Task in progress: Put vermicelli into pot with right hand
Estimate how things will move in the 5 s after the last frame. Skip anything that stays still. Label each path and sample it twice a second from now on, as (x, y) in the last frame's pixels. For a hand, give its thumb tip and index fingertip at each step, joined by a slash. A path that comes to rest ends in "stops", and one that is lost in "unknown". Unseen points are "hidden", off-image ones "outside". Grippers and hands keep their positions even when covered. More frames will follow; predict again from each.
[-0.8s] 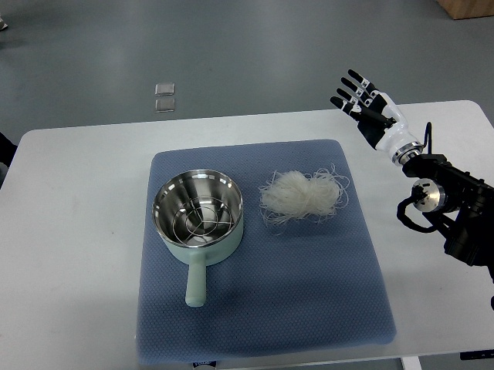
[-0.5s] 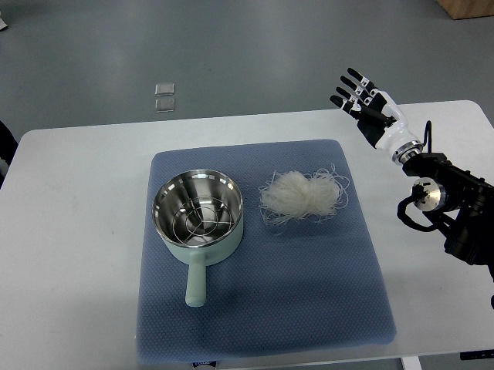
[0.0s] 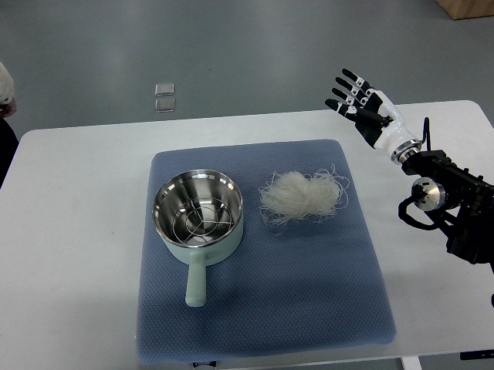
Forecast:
white vermicelli bundle: (303, 196) (303, 196) (303, 196) (303, 196) (303, 196) (305, 197) (309, 195) (294, 159) (229, 138) (203, 177) (196, 208)
right robot hand: (347, 116)/(326, 102) (322, 121)/(319, 99) (303, 122)/(296, 78) (305, 172)/(269, 131) (314, 198)/(270, 163) (318, 213)/(274, 181) (318, 211)/(285, 180) (297, 167)/(273, 137) (232, 145)/(206, 109) (211, 181)/(168, 148) (208, 207)/(151, 175)

